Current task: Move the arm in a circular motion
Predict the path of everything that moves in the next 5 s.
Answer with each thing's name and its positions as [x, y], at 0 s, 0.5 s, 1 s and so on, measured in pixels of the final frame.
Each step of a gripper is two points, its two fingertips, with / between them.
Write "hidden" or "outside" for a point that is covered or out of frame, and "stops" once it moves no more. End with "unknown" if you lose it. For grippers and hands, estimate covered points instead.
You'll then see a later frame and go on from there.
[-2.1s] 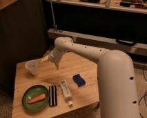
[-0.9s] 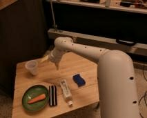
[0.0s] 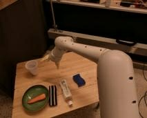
robot's right gripper: [55, 68]/[40, 63] [65, 60]/[51, 54] [79, 60]/[66, 53] [83, 69]/[69, 60] [73, 80]/[58, 70] [62, 78]/[45, 70] [61, 66]/[45, 60] [73, 61]/[60, 53] [86, 66]/[74, 56] [83, 77]/[69, 66] [65, 79]/[48, 71]

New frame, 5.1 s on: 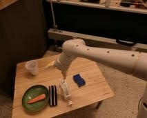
robot's right gripper: [60, 77]/[43, 70] [54, 66]/[38, 60] [63, 62]/[49, 55] [75, 68]/[63, 58] [83, 82]/[70, 70] [77, 84]/[62, 73] [60, 75]/[43, 68] [51, 61]/[35, 56] [54, 55]/[40, 49] [65, 58]/[52, 50] [77, 67]/[65, 57]

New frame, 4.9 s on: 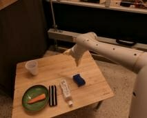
robot's right gripper: [75, 65]/[63, 55] [85, 79]/[73, 66] [86, 83]/[72, 71] [71, 79]/[55, 70] [53, 71]/[36, 65] [45, 63]/[29, 57] [51, 59]/[35, 53] [64, 63]/[50, 54] [79, 69]/[67, 59] [94, 80]/[83, 66] [99, 86]/[87, 72]

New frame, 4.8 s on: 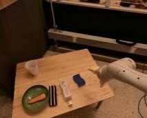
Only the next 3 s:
robot's right gripper: [99, 85]/[88, 70] [93, 86]/[80, 73] [72, 80]/[57, 70] [55, 72]/[39, 64] [47, 61]/[32, 54] [51, 55]/[39, 46] [64, 57]/[54, 47]

